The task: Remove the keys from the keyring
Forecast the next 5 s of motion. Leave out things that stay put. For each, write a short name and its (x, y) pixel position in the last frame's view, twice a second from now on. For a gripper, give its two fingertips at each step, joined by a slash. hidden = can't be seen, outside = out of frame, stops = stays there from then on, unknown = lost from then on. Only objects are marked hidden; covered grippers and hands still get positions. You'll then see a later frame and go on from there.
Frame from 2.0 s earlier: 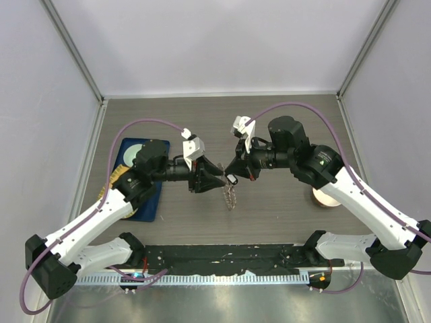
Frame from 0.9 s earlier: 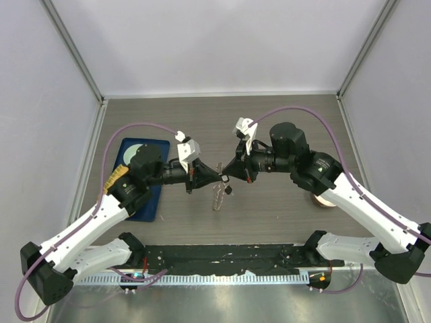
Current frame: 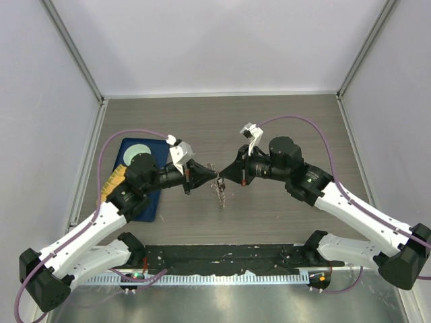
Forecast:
large metal keyring disc with small rings: (217, 186) (217, 187) (222, 190) (224, 194) (224, 193) (222, 192) (226, 187) (226, 195) (228, 197) (227, 196) (224, 196)
key with black and white tag: (221, 182) (222, 185) (227, 192) (230, 195) (229, 195) (227, 195) (231, 193) (230, 199) stops
robot's left gripper: (217, 174)/(217, 174) (219, 172)/(219, 173) (221, 176)/(221, 177) (223, 181)/(223, 181) (223, 181)/(223, 181) (222, 177)/(223, 180) (220, 172)/(222, 183) (223, 176)/(224, 186) (226, 181)/(227, 188) (227, 184)/(228, 186) (226, 184)/(226, 190)
robot's right gripper: (221, 173)/(221, 173) (222, 174)/(226, 170) (229, 176)/(232, 166) (225, 186)/(225, 177) (223, 184)/(223, 179) (226, 179)/(226, 178) (229, 176)/(229, 176) (228, 183)/(228, 183) stops

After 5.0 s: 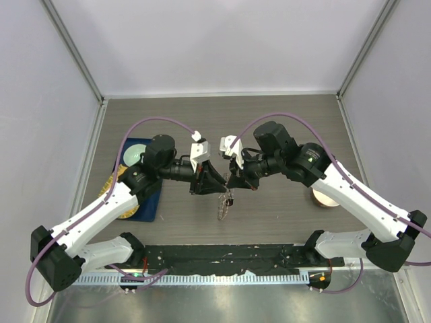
large metal keyring disc with small rings: (224, 196) (225, 196) (226, 189) (226, 182) (227, 179) (225, 178) (226, 177) (221, 173) (218, 171) (219, 173) (223, 175)
key with black and white tag: (230, 200) (231, 200) (232, 192) (232, 186) (232, 182) (232, 180) (231, 178) (228, 176) (228, 172) stops
robot's left gripper: (226, 184)/(226, 190) (227, 187)/(227, 187) (227, 178)/(227, 178) (226, 168)/(226, 168) (225, 165)/(225, 166) (225, 164)/(225, 164) (225, 163)/(225, 164) (223, 160)/(223, 160) (222, 158)/(222, 158) (222, 160)/(222, 160) (219, 163)/(220, 164)
robot's right gripper: (228, 185)/(228, 185) (228, 186)/(228, 186) (227, 178)/(233, 166) (238, 150)/(243, 144) (237, 158)/(238, 153) (234, 161)/(235, 157) (231, 163)/(232, 163) (227, 161)/(227, 161) (224, 159)/(224, 159) (221, 161)/(221, 161) (226, 160)/(226, 159)

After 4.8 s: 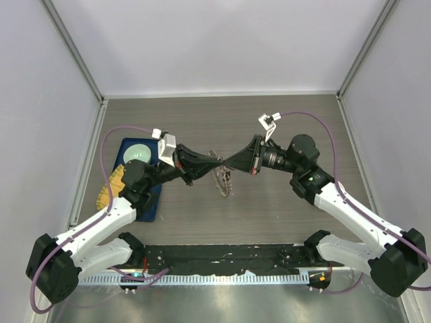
large metal keyring disc with small rings: (220, 174) (226, 178) (225, 184) (228, 176) (233, 169) (233, 167) (233, 168) (233, 163) (231, 160) (231, 161) (235, 163)
key with black and white tag: (228, 172) (234, 170) (233, 172) (232, 161) (234, 158) (235, 156) (236, 153) stops
robot's left gripper: (221, 161)/(221, 161) (217, 165)/(219, 170) (223, 159)/(226, 168) (216, 154)/(221, 159) (216, 154)/(221, 160) (223, 158)/(229, 166) (226, 151)/(233, 161) (223, 147)/(231, 156) (219, 143)/(228, 151) (219, 143)/(229, 152) (223, 146)/(234, 156)
robot's right gripper: (223, 162)/(223, 162) (229, 161)/(229, 161) (232, 162)/(232, 162) (233, 156)/(233, 156) (234, 152)/(234, 152) (234, 150)/(235, 150) (235, 147)/(235, 147) (234, 144)/(234, 144) stops

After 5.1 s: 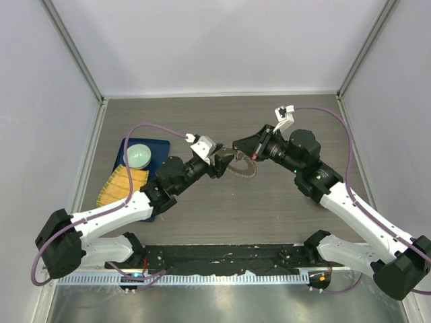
large metal keyring disc with small rings: (237, 163) (236, 160) (237, 160) (243, 161) (243, 166) (234, 172) (238, 175) (231, 175) (228, 180) (238, 180) (233, 175)
key with black and white tag: (236, 151) (238, 151) (238, 150) (240, 148) (241, 152) (240, 160) (239, 168) (236, 168) (236, 166) (237, 168) (237, 164)
robot's left gripper: (223, 145)/(234, 155) (225, 141)/(235, 150) (225, 142)/(233, 148) (230, 145)/(235, 149) (236, 153)/(236, 153) (235, 161)/(235, 161) (235, 166)/(235, 166) (235, 168)/(235, 168) (230, 165)/(230, 166) (223, 159)/(230, 170) (220, 156)/(228, 161)
robot's right gripper: (235, 143)/(235, 143) (236, 142)/(236, 142) (236, 142)/(236, 142) (235, 144)/(235, 144) (239, 148)/(239, 148) (242, 154)/(243, 154) (239, 162)/(239, 162) (237, 162)/(237, 162) (237, 161)/(237, 161) (236, 164)/(236, 164) (237, 159)/(237, 159)

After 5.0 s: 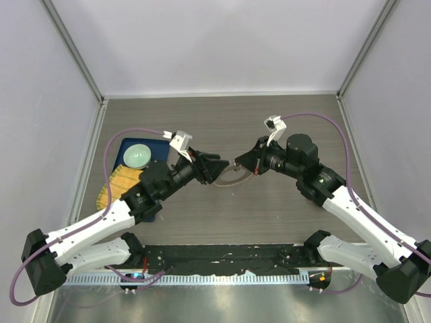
large metal keyring disc with small rings: (233, 175) (235, 171) (239, 167) (236, 164) (234, 166) (233, 168) (239, 169) (236, 170) (235, 174) (234, 177) (233, 179)
key with black and white tag: (237, 164) (238, 160) (238, 156) (237, 155) (237, 155) (238, 157) (240, 159) (241, 163) (242, 166) stops
robot's left gripper: (220, 156)/(228, 161) (228, 160)/(236, 167) (232, 157)/(240, 165) (229, 152)/(235, 158) (229, 152)/(235, 157) (227, 151)/(233, 155) (232, 152)/(238, 157) (238, 157)/(238, 157) (235, 162)/(235, 162) (235, 166)/(235, 166) (233, 169)/(233, 169)
robot's right gripper: (237, 159)/(237, 159) (237, 154)/(237, 154) (236, 150)/(236, 150) (236, 149)/(236, 149) (236, 150)/(236, 150) (236, 151)/(236, 151) (236, 152)/(236, 152) (238, 154)/(238, 154) (240, 158)/(241, 158) stops

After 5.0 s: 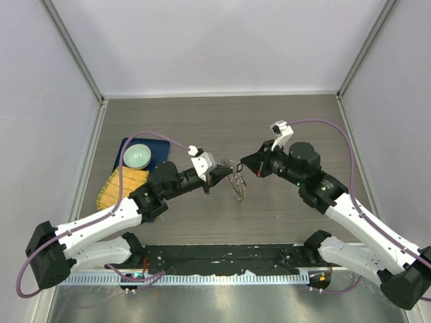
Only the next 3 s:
large metal keyring disc with small rings: (233, 180) (221, 186) (216, 188) (214, 186) (209, 179) stops
key with black and white tag: (240, 167) (258, 166) (269, 178) stops
robot's left gripper: (232, 169)/(232, 169) (221, 176)/(221, 177) (215, 178)/(215, 178) (211, 171)/(211, 171) (206, 154)/(213, 157) (191, 129)/(213, 138) (164, 149)/(186, 159)
robot's right gripper: (243, 159)/(243, 159) (263, 158)/(263, 158) (271, 171)/(272, 171) (262, 157)/(284, 161) (266, 154)/(290, 158) (271, 146)/(295, 149) (274, 148)/(297, 149)

